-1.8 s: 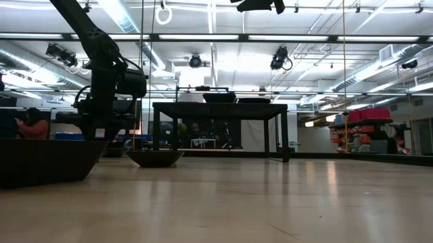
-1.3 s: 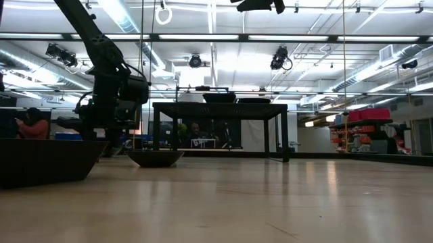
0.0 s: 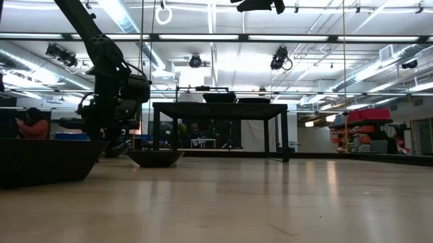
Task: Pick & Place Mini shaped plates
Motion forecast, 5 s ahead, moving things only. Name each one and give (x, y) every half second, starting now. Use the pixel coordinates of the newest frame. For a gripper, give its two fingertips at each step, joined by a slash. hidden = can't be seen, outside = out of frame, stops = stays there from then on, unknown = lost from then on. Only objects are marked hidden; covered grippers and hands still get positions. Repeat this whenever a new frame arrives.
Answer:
small black shaped plate: (116, 149) (119, 151) (120, 151) (124, 140) (132, 114) (160, 76) (179, 55) (198, 44) (219, 36) (224, 32) (226, 31)
robot's left gripper: (98, 157)/(105, 156) (104, 152)/(107, 152) (106, 152)/(107, 152) (111, 138)/(111, 138) (118, 113)/(118, 113) (150, 77)/(150, 77) (170, 58)/(170, 57) (199, 42)/(199, 42) (210, 37)/(210, 37) (213, 36)/(213, 36) (214, 35)/(214, 34)
robot's right gripper: (230, 1)/(237, 9) (230, 1)/(237, 9) (230, 1)/(237, 9) (230, 1)/(236, 9) (230, 1)/(237, 9) (231, 6)/(239, 17) (231, 6)/(240, 17) (235, 11)/(244, 21) (242, 22)/(251, 30) (234, 29)/(242, 36) (233, 28)/(241, 37)

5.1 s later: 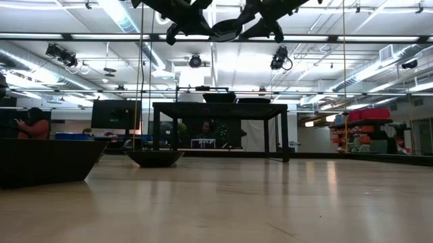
small black shaped plate: (226, 31) (227, 30) (227, 29) (228, 28) (228, 29) (228, 30) (229, 32) (227, 25) (225, 25) (229, 31) (240, 54)
robot's left gripper: (214, 34)/(215, 34) (216, 33)/(216, 33) (220, 31)/(220, 30) (218, 31)/(219, 31) (218, 32)/(218, 32) (218, 29)/(219, 28) (219, 28)/(225, 19) (218, 25)/(225, 14) outside (211, 11)/(218, 1) (207, 26)/(214, 16)
robot's right gripper: (232, 28)/(240, 36) (228, 22)/(239, 37) (225, 16)/(234, 34) (226, 18)/(233, 32) (228, 21)/(232, 30) (230, 25)/(232, 30) (230, 25)/(232, 30) (231, 28)/(231, 29) (231, 28)/(231, 28) (233, 31)/(233, 31) (247, 55)/(247, 55)

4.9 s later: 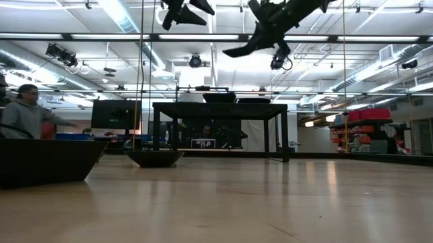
small black shaped plate: (239, 52) (246, 65) (253, 77) (258, 90) (256, 95) (255, 98) stops
robot's left gripper: (207, 25)/(214, 15) (207, 27)/(214, 17) (207, 27)/(214, 17) (207, 27)/(214, 18) (207, 27)/(214, 18) (207, 27)/(214, 18) (207, 27)/(214, 18) (207, 27)/(214, 18) (207, 25)/(214, 15) (209, 19)/(214, 11) (212, 8)/(213, 8)
robot's right gripper: (244, 50)/(244, 50) (257, 67)/(257, 67) (265, 73)/(265, 73) (258, 89)/(259, 89) (256, 92)/(256, 92) (254, 90)/(256, 93) (254, 89)/(257, 94) (253, 89)/(260, 97) (252, 83)/(257, 93) (257, 41)/(260, 51) (262, 18)/(264, 27)

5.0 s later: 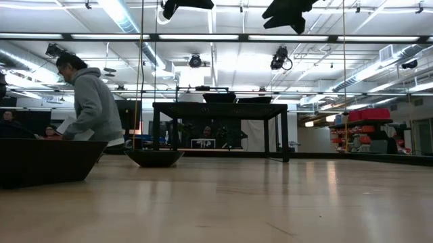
robot's left gripper: (212, 8)/(213, 8) outside outside outside outside outside (149, 56)/(150, 52) (132, 105)/(142, 93) (129, 135)/(140, 127) (130, 152)/(141, 146) (129, 160)/(141, 155)
robot's right gripper: (262, 18)/(264, 27) (263, 14)/(264, 21) (263, 7)/(263, 13) (261, 3)/(261, 10) outside/(257, 5) outside/(256, 3) (252, 4)/(253, 11) (240, 27)/(242, 33) stops

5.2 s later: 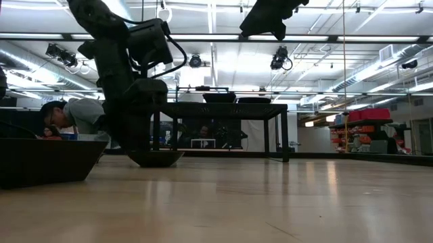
small black shaped plate: (154, 159) (160, 159) (162, 159) (205, 123) (248, 100) (267, 119) (272, 141) (278, 154) (278, 159) stops
robot's left gripper: (134, 158)/(145, 153) (140, 156)/(143, 154) (146, 153)/(146, 153) (185, 122)/(185, 122) (222, 99)/(222, 99) (247, 118)/(247, 118) (253, 137)/(253, 137) (252, 154)/(252, 154) (251, 154)/(254, 152) (247, 129)/(263, 118) (214, 58)/(226, 47)
robot's right gripper: (240, 29)/(242, 35) (240, 29)/(242, 35) (241, 29)/(242, 35) (258, 11)/(258, 17) outside outside outside outside/(284, 0) outside/(284, 0) (290, 3)/(291, 10) (306, 17)/(307, 24)

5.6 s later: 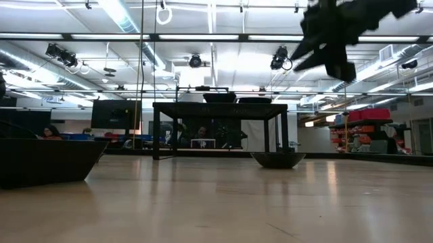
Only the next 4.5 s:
small black shaped plate: (278, 160) (278, 160) (278, 160) (278, 160) (278, 160) (275, 160) (272, 160) (266, 133) (258, 75) (260, 76)
robot's right gripper: (290, 59)/(293, 69) (296, 89)/(302, 98) (293, 132)/(303, 137) (291, 149)/(313, 159) (286, 159)/(303, 167) (291, 162)/(297, 165) (292, 162)/(293, 163) (284, 138)/(284, 138) (267, 75)/(267, 75) (273, 81)/(273, 81)

